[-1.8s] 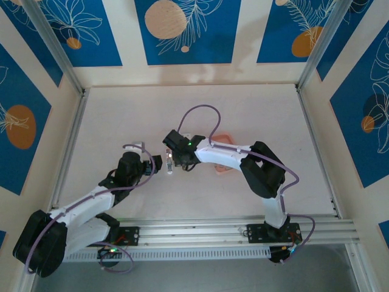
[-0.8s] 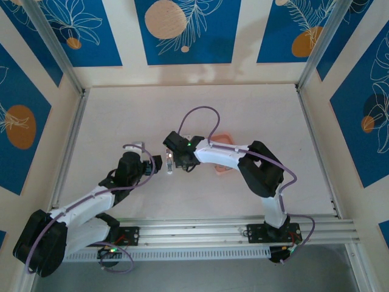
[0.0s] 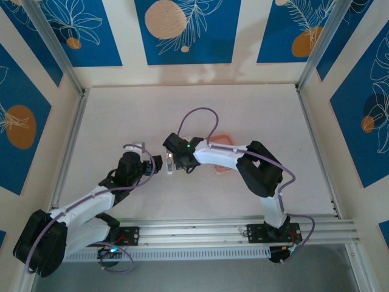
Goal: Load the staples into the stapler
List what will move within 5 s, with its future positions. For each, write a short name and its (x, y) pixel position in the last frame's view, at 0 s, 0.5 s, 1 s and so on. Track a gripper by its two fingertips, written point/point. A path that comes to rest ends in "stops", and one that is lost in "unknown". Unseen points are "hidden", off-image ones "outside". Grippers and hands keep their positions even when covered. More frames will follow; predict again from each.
robot's right gripper: (184, 162)/(186, 161) (183, 162)/(185, 161) (185, 160)/(187, 160) (186, 161)/(188, 160) (184, 162)/(190, 160) (185, 153)/(192, 152) (189, 160)/(195, 160) (187, 162)/(193, 162) (186, 164)/(189, 164) (191, 157)/(195, 157) (223, 144)/(230, 146)

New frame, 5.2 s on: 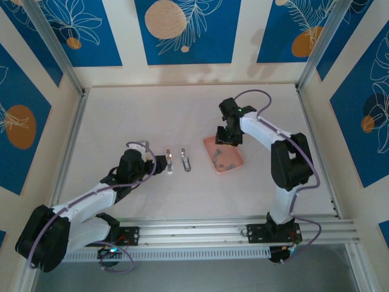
robot's left gripper: (149, 158)/(164, 157) (159, 155)/(172, 156) (161, 154)/(173, 156) (161, 154)/(173, 156) (161, 154)/(173, 156) (161, 154)/(173, 155) (154, 155)/(168, 156) (139, 167)/(154, 165) (130, 175)/(148, 171) stops
robot's right gripper: (220, 143)/(227, 144) (215, 146)/(222, 145) (215, 149)/(222, 148) (217, 149)/(222, 148) (218, 149)/(222, 149) (219, 149)/(221, 149) (210, 146)/(213, 145) (190, 156)/(192, 156) (174, 160)/(176, 160) (169, 162)/(172, 161) (168, 162)/(170, 162)

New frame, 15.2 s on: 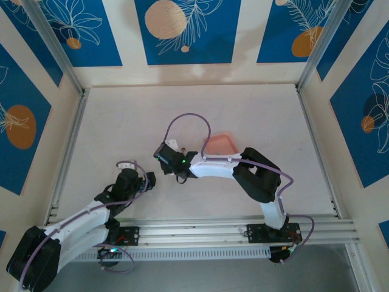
robot's left gripper: (133, 178)/(151, 175) (133, 178)/(151, 174) (133, 178)/(151, 174) (134, 178)/(151, 174) (135, 175)/(153, 173) (136, 176)/(154, 174) (140, 174)/(157, 173) stops

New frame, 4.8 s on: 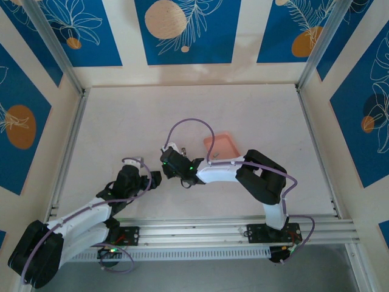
robot's left gripper: (141, 174)/(158, 173) (141, 174)/(158, 173) (141, 174)/(158, 173) (141, 174)/(158, 173) (141, 173)/(158, 172) (142, 164)/(159, 162) (158, 151)/(168, 149) (169, 150)/(177, 150) (175, 155)/(182, 157) (166, 155)/(176, 157) (148, 166)/(161, 164)
robot's right gripper: (168, 164)/(170, 163) (169, 164)/(171, 163) (171, 164)/(173, 163) (171, 164)/(174, 163) (169, 161)/(174, 159) (174, 161)/(180, 160) (188, 158)/(194, 158) (197, 159)/(203, 160) (197, 161)/(203, 161) (184, 156)/(190, 157) (175, 157)/(180, 158)

